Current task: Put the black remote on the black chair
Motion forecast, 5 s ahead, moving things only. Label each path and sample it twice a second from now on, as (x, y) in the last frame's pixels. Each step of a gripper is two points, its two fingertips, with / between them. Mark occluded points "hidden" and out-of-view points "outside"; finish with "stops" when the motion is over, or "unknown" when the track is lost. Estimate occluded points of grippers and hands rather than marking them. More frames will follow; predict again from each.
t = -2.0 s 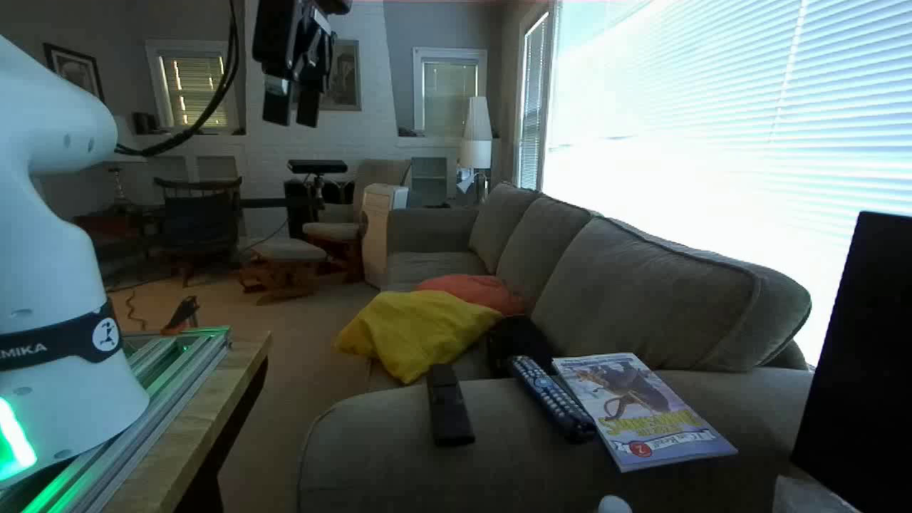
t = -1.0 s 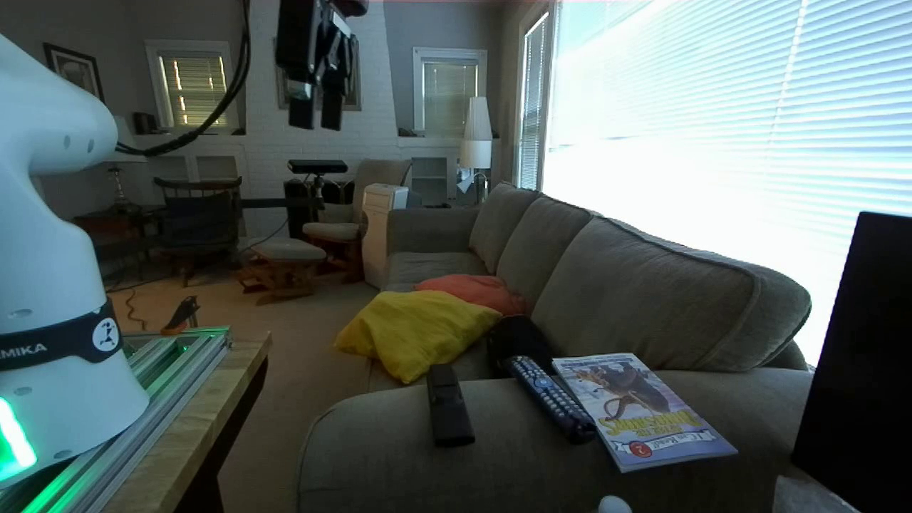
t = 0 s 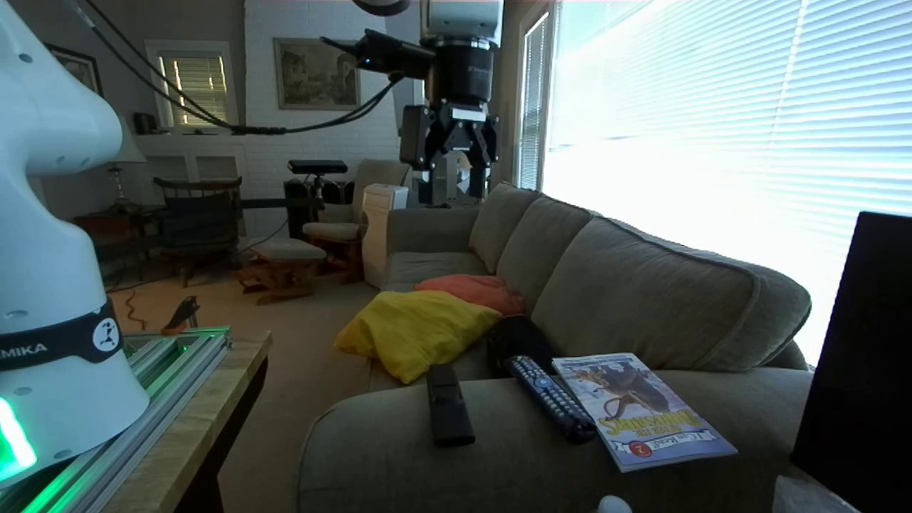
gripper: (430, 203)/(477, 197) (434, 216)/(483, 212) (468, 259)/(523, 254) (521, 311)/(581, 307) (514, 349)/(575, 353) (502, 348)/(561, 354) (516, 354)/(574, 355) (518, 368)/(573, 365) (512, 393)/(566, 389) (524, 401)/(564, 398) (528, 404)/(561, 401)

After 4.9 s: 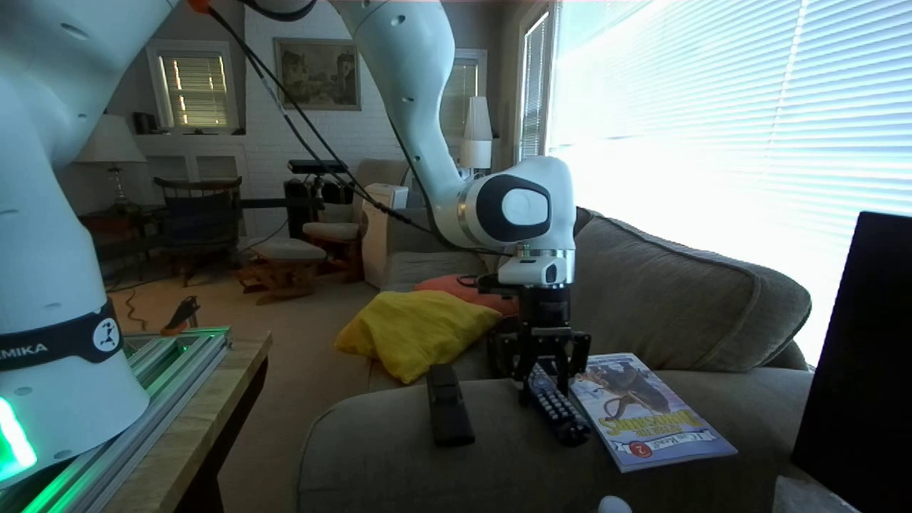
black remote with gray buttons: (551, 399) (575, 408) (599, 408) (628, 408) (644, 413) (665, 437) (676, 450) (684, 463) (694, 484) hidden hidden
gripper: (526, 403)/(563, 400) (550, 409)/(583, 407) (567, 406)/(607, 413) (601, 397)/(648, 413) (619, 403)/(670, 429) (650, 420)/(703, 459) (666, 435)/(721, 483) (665, 436)/(719, 484) (705, 498)/outside outside outside

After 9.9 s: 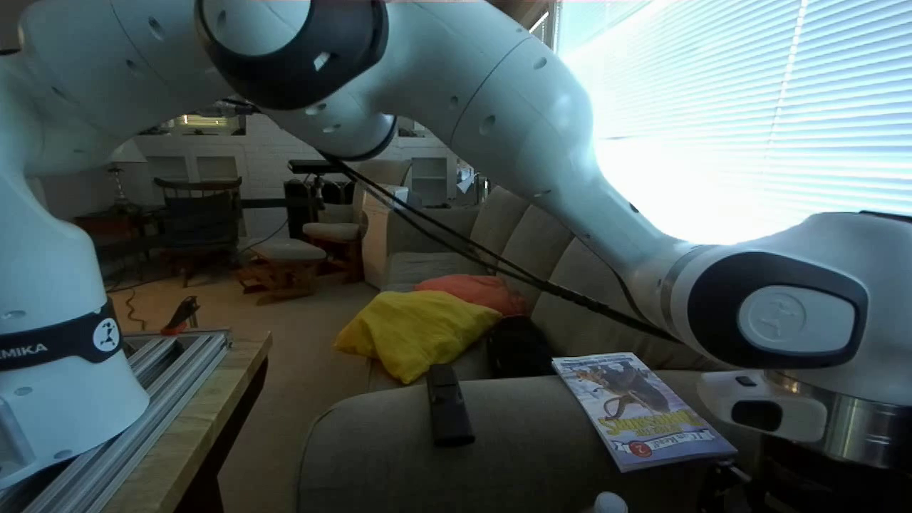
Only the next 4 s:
gripper: outside outside outside (722, 481)/outside (624, 419)/(715, 429) (584, 405)/(673, 403) (553, 386)/(622, 374) (495, 375)/(550, 361) (489, 377)/(542, 363)

